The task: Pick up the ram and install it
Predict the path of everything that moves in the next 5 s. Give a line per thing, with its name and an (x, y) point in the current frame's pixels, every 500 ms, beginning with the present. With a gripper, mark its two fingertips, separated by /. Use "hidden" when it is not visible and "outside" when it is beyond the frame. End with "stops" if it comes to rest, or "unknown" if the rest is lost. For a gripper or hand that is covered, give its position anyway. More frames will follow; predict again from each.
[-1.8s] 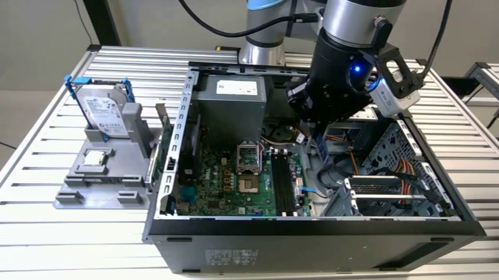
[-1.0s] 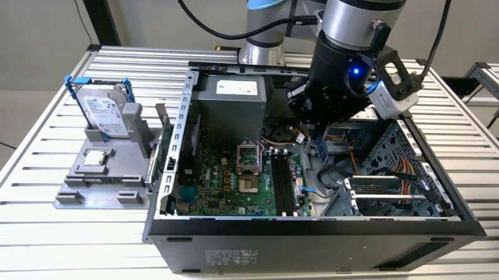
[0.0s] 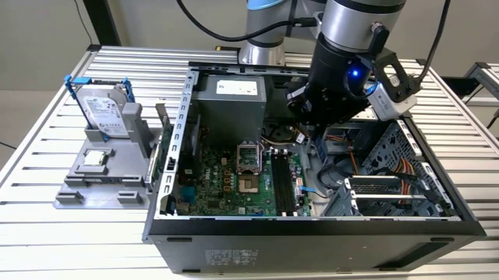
RAM stick: (319, 149) (318, 150) (318, 152) (317, 153) (316, 154) (315, 155) stops

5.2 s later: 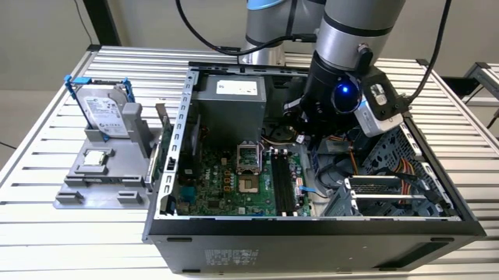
RAM stick: (313, 159) (312, 161) (311, 164) (310, 166) (309, 168) (308, 170) (307, 171) (306, 173) (305, 175) stops
gripper: (312, 147)/(312, 147) (311, 149)/(311, 149) (310, 151)/(310, 151) (310, 154)/(310, 154) (309, 155)/(309, 155) (308, 157)/(308, 157) (308, 159)/(308, 159) (307, 161)/(307, 161) (306, 162)/(306, 162) stops

